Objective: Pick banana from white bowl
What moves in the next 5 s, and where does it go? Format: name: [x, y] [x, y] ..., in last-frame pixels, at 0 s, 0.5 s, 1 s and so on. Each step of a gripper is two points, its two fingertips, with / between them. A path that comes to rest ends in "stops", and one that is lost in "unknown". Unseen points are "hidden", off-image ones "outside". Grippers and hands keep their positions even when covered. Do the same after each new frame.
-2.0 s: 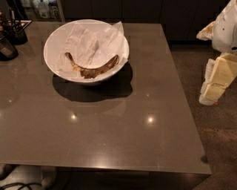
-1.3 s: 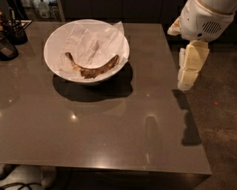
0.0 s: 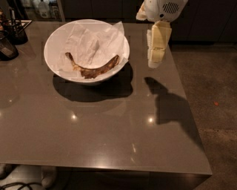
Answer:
robot gripper: [153, 66]/[152, 58] [146, 61]/[145, 54] [133, 55]/[132, 47] [126, 54]/[125, 47] [117, 57]/[116, 49] [108, 61]/[108, 53] [100, 63]/[101, 55] [101, 66]/[102, 57] [102, 69]/[103, 60] [102, 71]/[102, 62] [102, 73]/[102, 63]

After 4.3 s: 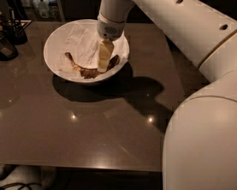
robot gripper: [101, 71]/[102, 62] [102, 73]/[102, 63] [100, 74]/[101, 64] [99, 74]/[100, 65] [97, 75]/[98, 66] [97, 76]/[98, 66] [96, 77]/[97, 67] [96, 76]/[97, 67] [96, 76]/[96, 66] [96, 75]/[97, 66] [97, 73]/[97, 66]

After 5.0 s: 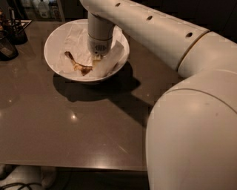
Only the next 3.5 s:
overripe brown banana: [93, 68] [95, 62] [97, 57] [97, 55] [96, 57] [95, 59] [94, 63] [92, 77]
robot gripper: [97, 73]/[97, 66] [99, 70]/[99, 62] [101, 66]/[102, 58] [103, 65]/[103, 56] [102, 68]/[102, 58] [101, 70]/[101, 60] [101, 74]/[101, 64] [97, 92]/[97, 80]

